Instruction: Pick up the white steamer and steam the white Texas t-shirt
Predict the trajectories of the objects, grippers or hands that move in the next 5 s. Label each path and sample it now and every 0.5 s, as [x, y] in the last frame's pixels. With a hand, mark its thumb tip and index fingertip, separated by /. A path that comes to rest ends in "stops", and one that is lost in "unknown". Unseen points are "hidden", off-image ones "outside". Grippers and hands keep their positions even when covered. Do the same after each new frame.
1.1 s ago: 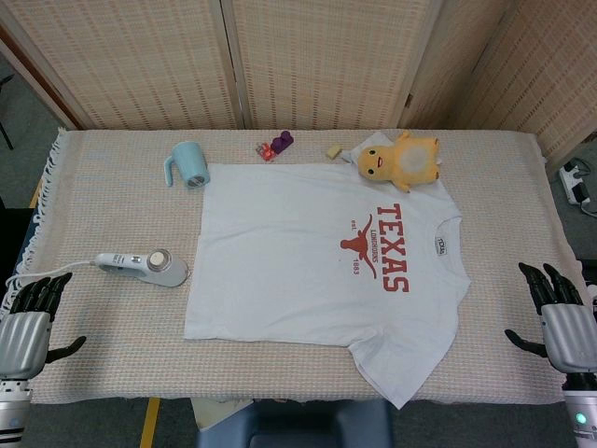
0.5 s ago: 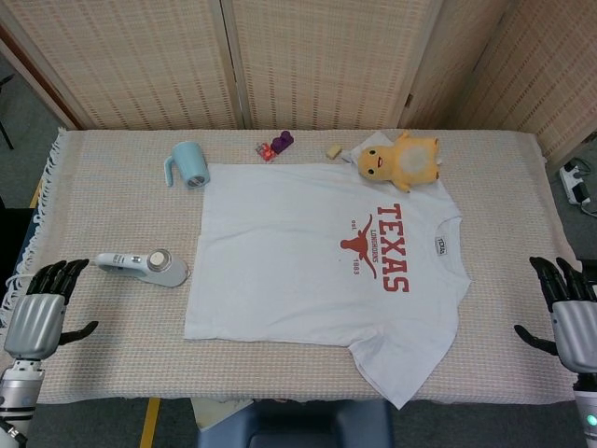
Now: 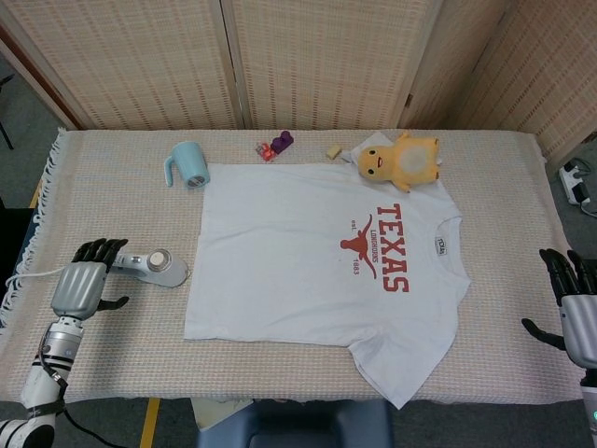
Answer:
white handheld steamer: [148, 268] [148, 268] [148, 268] [148, 268] [151, 267] [158, 262] [227, 273] [263, 277] [243, 276] [218, 274] [246, 263]
left robot hand: [128, 299]/[127, 241] [129, 279]/[130, 233] [128, 271]/[132, 238] [132, 270]/[137, 248] [138, 273]/[140, 254] [145, 267]/[149, 248] [211, 273]/[219, 255] [252, 275]/[258, 259] [232, 276]/[237, 259] [206, 275]/[213, 257] [232, 264]/[238, 245]
right robot hand: [522, 320]/[540, 250] [521, 321]/[537, 251] [518, 321]/[534, 251] [518, 323]/[535, 253] [519, 324]/[538, 254] [514, 323]/[531, 253] [496, 332]/[502, 263] [453, 333]/[430, 299] [436, 339]/[411, 310] [432, 345]/[407, 317] [431, 349]/[407, 321]

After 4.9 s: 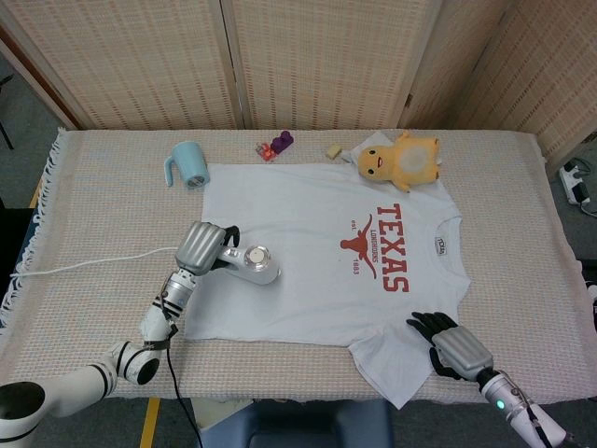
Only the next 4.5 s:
white handheld steamer: [243, 263] [258, 261] [235, 272] [232, 297] [249, 265] [247, 277] [245, 302] [232, 308] [175, 267] [146, 255]
left robot hand: [229, 264]/[235, 245] [246, 262]/[252, 245] [225, 278]/[229, 259] [218, 300]/[224, 283] [234, 269]/[241, 251] [234, 281]/[240, 264] [231, 305]/[237, 288] [214, 310]/[222, 294] [161, 275]/[163, 257] [138, 262]/[134, 242]
right robot hand: [431, 349]/[407, 321] [433, 347]/[408, 319] [432, 345]/[408, 317] [433, 344]/[409, 316] [436, 344]/[411, 315] [433, 344]/[409, 317] [432, 347]/[408, 318] [434, 347]/[410, 317] [444, 342]/[431, 293] [445, 340]/[437, 285]

